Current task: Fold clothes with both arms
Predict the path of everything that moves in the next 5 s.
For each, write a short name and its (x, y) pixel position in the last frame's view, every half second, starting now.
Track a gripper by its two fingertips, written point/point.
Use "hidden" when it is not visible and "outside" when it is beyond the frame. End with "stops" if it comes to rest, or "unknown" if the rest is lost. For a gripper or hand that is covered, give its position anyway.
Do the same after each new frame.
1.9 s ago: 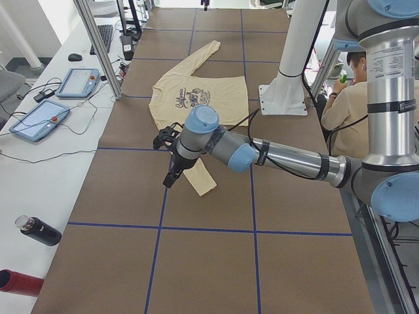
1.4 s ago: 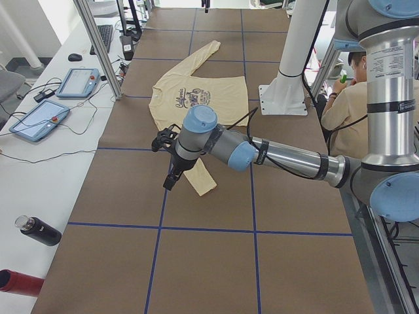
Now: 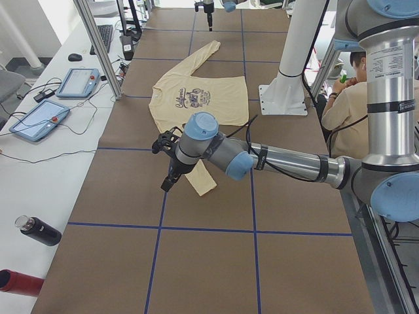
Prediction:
robot's left gripper: (166, 189)/(180, 172) (166, 189)/(180, 172) (165, 187)/(179, 170) (165, 186)/(179, 169) (165, 187)/(179, 170) (165, 186)/(178, 169) (162, 181)/(177, 165) (162, 181)/(177, 165) (163, 182)/(177, 166) (164, 183)/(178, 167) (173, 181)/(183, 164)
robot's right gripper: (211, 31)/(210, 26) (211, 37)/(212, 32) (213, 43)/(215, 39) (215, 43)/(216, 39) (214, 43)/(215, 42) (209, 38)/(209, 37) (196, 38)/(196, 38) (179, 59)/(179, 59) (165, 81)/(165, 81) (167, 101)/(168, 99) (165, 104)/(171, 98)

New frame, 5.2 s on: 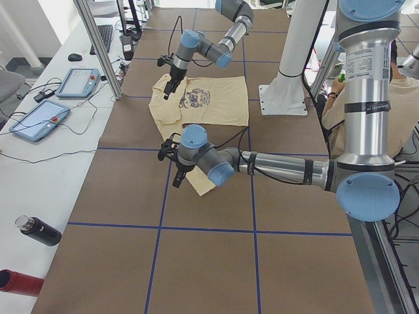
cream long-sleeve printed shirt: (194, 110) (194, 110) (194, 110) (194, 109) (193, 108) (193, 107) (193, 104) (194, 101) (195, 99) stops
robot's left gripper: (177, 184)/(186, 167) (192, 197)/(198, 182) (198, 197)/(202, 187) (201, 196)/(203, 189) (203, 188)/(203, 188) (190, 137)/(190, 136) (172, 82)/(172, 82) (173, 58)/(173, 58) (174, 54)/(174, 54) (175, 57)/(174, 51) (182, 66)/(181, 51)
robot's right gripper: (166, 99)/(172, 93) (173, 78)/(180, 73) (177, 70)/(183, 65) (177, 69)/(183, 64) (176, 66)/(182, 62) (181, 50)/(186, 45) (186, 39)/(188, 32) (189, 32)/(191, 25) (190, 32)/(191, 25) (190, 34)/(191, 27) (194, 48)/(198, 44)

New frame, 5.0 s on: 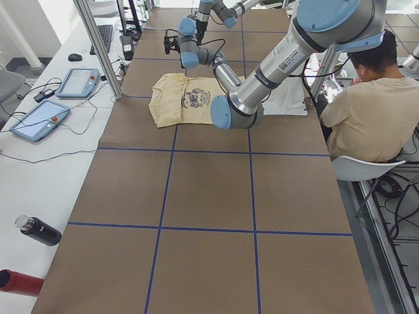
robot's left gripper: (182, 67)/(182, 52) (185, 89)/(186, 74) (184, 97)/(185, 81) (184, 97)/(185, 81) (184, 97)/(185, 81) (184, 97)/(185, 81) (188, 105)/(188, 89) (218, 120)/(215, 106) (242, 127)/(237, 117) (247, 127)/(243, 120) (247, 128)/(244, 122)
robot's right gripper: (195, 49)/(199, 45) (217, 69)/(223, 66) (236, 77)/(243, 73) (239, 78)/(245, 74) (239, 79)/(244, 75) (240, 79)/(242, 77) (242, 77)/(242, 77) stops

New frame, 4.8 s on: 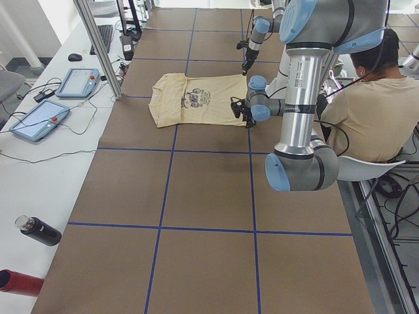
cream long-sleeve printed shirt: (198, 100) (198, 100) (198, 100) (198, 100) (200, 99) (202, 97) (202, 96) (196, 98) (189, 100) (186, 101) (185, 101)
robot's left gripper: (247, 128)/(244, 121) (248, 128)/(245, 122) (248, 128)/(246, 122) (249, 127)/(247, 123) (248, 122)/(248, 122) (252, 108)/(252, 108) (254, 96)/(254, 95) (224, 99)/(224, 99) (195, 105)/(195, 105) (180, 110)/(180, 110) (172, 118)/(172, 118)
robot's right gripper: (244, 75)/(244, 75) (244, 75)/(244, 75) (244, 75)/(244, 75) (244, 75)/(244, 75) (244, 75)/(244, 75) (246, 70)/(246, 70) (244, 60)/(244, 60) (219, 59)/(219, 59) (196, 59)/(197, 59) (185, 59)/(185, 59) (178, 65)/(179, 65)

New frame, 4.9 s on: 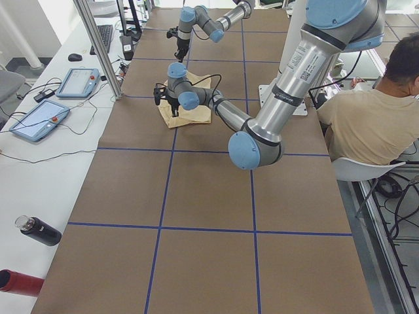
cream long-sleeve printed shirt: (185, 101) (185, 100) (185, 100) (185, 100) (185, 100) (185, 100) (185, 100) (185, 100) (188, 99) (197, 95) (205, 92)
robot's left gripper: (174, 116)/(174, 116) (166, 119)/(166, 119) (166, 121)/(166, 121) (166, 122)/(166, 121) (166, 119)/(165, 113) (173, 111)/(173, 103) (174, 114)/(175, 99) (174, 113)/(174, 98) (173, 114)/(174, 99) (173, 114)/(174, 99) (175, 110)/(176, 94)
robot's right gripper: (180, 63)/(180, 63) (175, 69)/(175, 69) (173, 71)/(173, 71) (171, 73)/(174, 71) (168, 71)/(174, 66) (184, 64)/(192, 61) (194, 71)/(202, 69) (200, 76)/(208, 73) (203, 76)/(208, 74) (207, 74)/(207, 74) (227, 69)/(227, 69)

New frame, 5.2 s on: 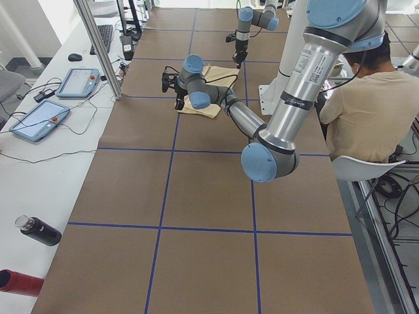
cream long-sleeve printed shirt: (208, 91) (219, 89) (229, 87) (234, 86) (234, 86) (234, 86) (234, 86) (233, 85) (233, 85) (223, 90) (213, 96)
robot's left gripper: (177, 108)/(177, 93) (190, 106)/(188, 91) (207, 107)/(203, 93) (224, 107)/(220, 95) (229, 113)/(225, 102) (236, 113)/(233, 105) (235, 113)/(232, 106) (232, 113)/(230, 106) (231, 112)/(230, 107) (220, 109)/(220, 109) (184, 108)/(184, 107)
robot's right gripper: (239, 69)/(239, 69) (267, 70)/(268, 70) (254, 67)/(259, 63) (221, 59)/(230, 56) (209, 55)/(218, 52) (206, 55)/(214, 51) stops

